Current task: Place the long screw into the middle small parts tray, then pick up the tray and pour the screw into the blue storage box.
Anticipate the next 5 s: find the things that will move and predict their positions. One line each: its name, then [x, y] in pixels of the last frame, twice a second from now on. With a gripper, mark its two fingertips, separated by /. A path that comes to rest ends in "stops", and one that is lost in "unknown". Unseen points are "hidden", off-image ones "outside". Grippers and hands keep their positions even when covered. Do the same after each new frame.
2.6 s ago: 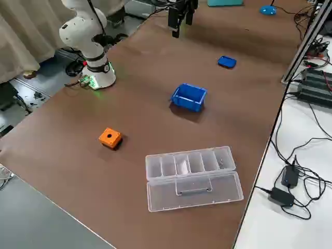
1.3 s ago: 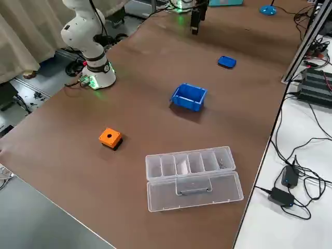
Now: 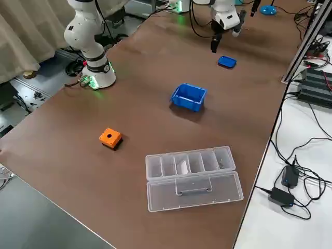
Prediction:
left gripper: [214, 52]/[218, 40] [209, 52]/[214, 40] [205, 52]/[210, 40] [204, 52]/[210, 39] [205, 51]/[211, 39] [206, 51]/[212, 39] [206, 52]/[212, 39] [204, 48]/[210, 35] [201, 43]/[208, 31] [200, 41]/[207, 28] [199, 42]/[207, 29]
right gripper: [252, 16]/[253, 15] [249, 21]/[251, 19] [247, 25]/[249, 23] [246, 28]/[248, 26] [246, 29]/[248, 28] stops

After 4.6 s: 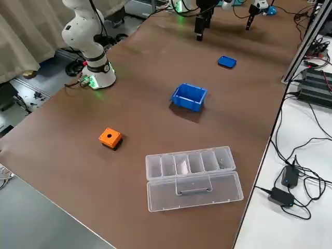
long screw: [247, 30] [245, 29] [242, 27] [239, 26] [232, 40] [229, 49] [230, 56] [230, 60] stops
left gripper: [199, 40]/[207, 27] [199, 42]/[207, 29] [199, 43]/[207, 31] [199, 45]/[206, 33] [210, 48]/[215, 36] [216, 53]/[220, 41] [219, 59]/[222, 48] [221, 61]/[224, 51] [222, 61]/[225, 52] stops
right gripper: [247, 30]/[248, 29] [244, 29]/[245, 28] [241, 28]/[242, 27] [238, 26]/[240, 26] [231, 40]/[233, 39] [229, 49]/[230, 49] [229, 56]/[231, 55] outside outside outside outside

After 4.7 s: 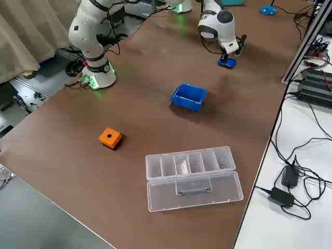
left gripper: [223, 62]/[226, 53] [221, 64]/[226, 56] [220, 67]/[225, 57] [220, 68]/[225, 58] [220, 68]/[225, 59] [220, 68]/[225, 59] [220, 68]/[224, 60] [220, 67]/[224, 60] [221, 66]/[223, 62] [222, 66]/[224, 63] [225, 66]/[226, 63]

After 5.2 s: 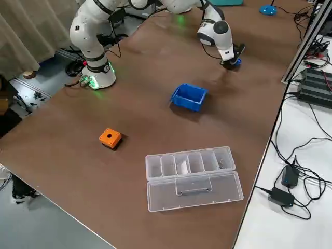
small blue parts tray: [232, 61] [226, 64] [220, 66] [213, 69] [204, 76] [195, 83] [193, 86] [191, 89] [191, 91] [191, 89] [192, 88]
left gripper: [226, 66]/[227, 63] [220, 68]/[222, 65] [215, 70]/[216, 67] [209, 74]/[210, 70] [200, 81]/[202, 78] [192, 88]/[193, 85] [190, 90]/[192, 87] [191, 90]/[193, 87] [192, 90]/[193, 87] [193, 89]/[195, 86] [194, 87]/[196, 84]

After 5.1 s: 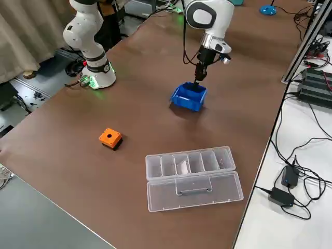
small blue parts tray: [192, 88] [192, 88] [192, 87] [192, 87] [196, 81] [199, 75] [203, 68] [215, 56] [227, 43] [226, 47] [225, 52]
left gripper: [195, 87]/[196, 84] [194, 85]/[196, 83] [193, 84]/[195, 82] [193, 83]/[195, 80] [196, 77]/[198, 75] [199, 72]/[201, 69] [202, 66]/[204, 63] [212, 54]/[214, 52] [223, 43]/[224, 40] [223, 48]/[224, 45] [223, 53]/[224, 50]

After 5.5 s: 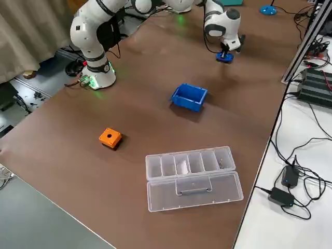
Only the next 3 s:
left gripper: [223, 58]/[224, 55] [226, 65]/[229, 54] [225, 57]/[229, 46] [215, 46]/[221, 34] [195, 39]/[205, 26] [181, 37]/[193, 23] [179, 36]/[191, 23]

